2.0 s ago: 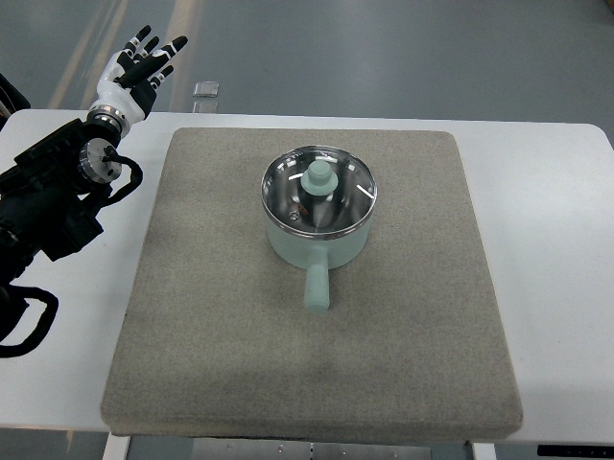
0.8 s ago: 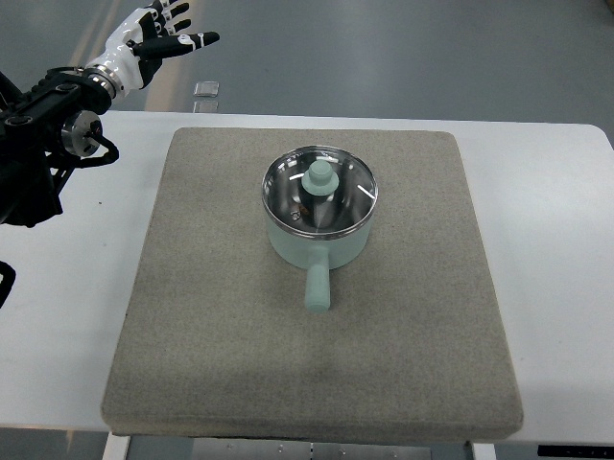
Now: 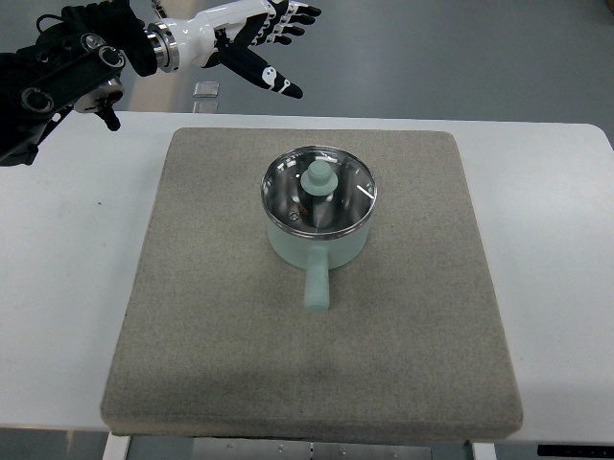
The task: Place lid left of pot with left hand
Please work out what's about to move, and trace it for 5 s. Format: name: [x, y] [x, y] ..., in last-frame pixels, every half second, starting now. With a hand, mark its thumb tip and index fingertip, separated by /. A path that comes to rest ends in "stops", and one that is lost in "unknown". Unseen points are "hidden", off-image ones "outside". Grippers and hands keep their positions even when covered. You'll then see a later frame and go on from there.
white and black robot hand: [300, 95]/[319, 11] [297, 120]/[344, 45] [295, 136]/[358, 64] [294, 140]/[361, 71] [294, 145]/[363, 77] [287, 141]/[359, 78] [286, 175]/[367, 128] [282, 182]/[361, 141] [279, 184]/[358, 147] [281, 186]/[360, 150] [282, 191]/[360, 155]

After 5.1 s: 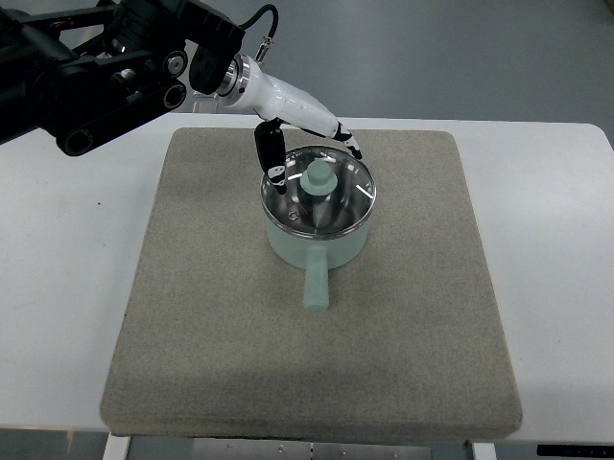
white and black robot hand: [282, 193]/[360, 157] [289, 193]/[366, 158] [287, 196]/[366, 165] [285, 190]/[356, 161] [288, 189]/[352, 168] [298, 183]/[336, 172] [303, 178]/[332, 177] [293, 189]/[364, 167] [285, 193]/[360, 169] [295, 191]/[341, 180] [303, 186]/[333, 182]

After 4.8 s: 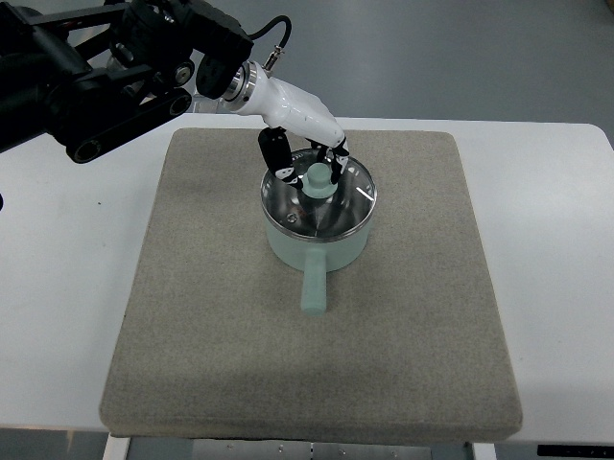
glass lid with mint green knob: [319, 193] [316, 192] [314, 190] [315, 186] [318, 181] [308, 168] [270, 144] [215, 120] [189, 153] [187, 193] [201, 217]
white and black robot hand: [300, 187]/[334, 182] [306, 183]/[331, 182] [303, 180]/[329, 180] [304, 174]/[330, 173] [307, 168]/[332, 165] [297, 154]/[322, 151] [258, 130]/[282, 126] [203, 108]/[226, 101] [180, 140]/[202, 134] [178, 180]/[201, 176] [192, 204]/[216, 200]

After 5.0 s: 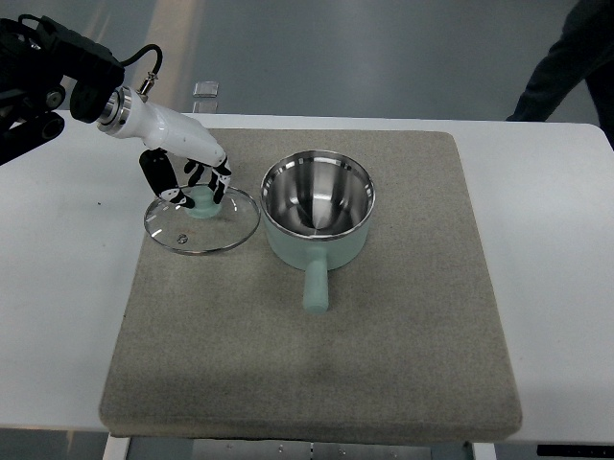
glass lid with mint green knob: [201, 218] [194, 204] [187, 191] [188, 197] [193, 197] [196, 199] [200, 201] stops
white and black robot hand: [193, 205]/[217, 201] [185, 193]/[208, 188] [178, 181]/[200, 176] [178, 189]/[200, 182] [182, 189]/[204, 182] [182, 187]/[215, 171] [182, 185]/[225, 160] [183, 182]/[235, 149] [193, 138]/[223, 97] [194, 96]/[198, 51] [195, 56]/[174, 5]

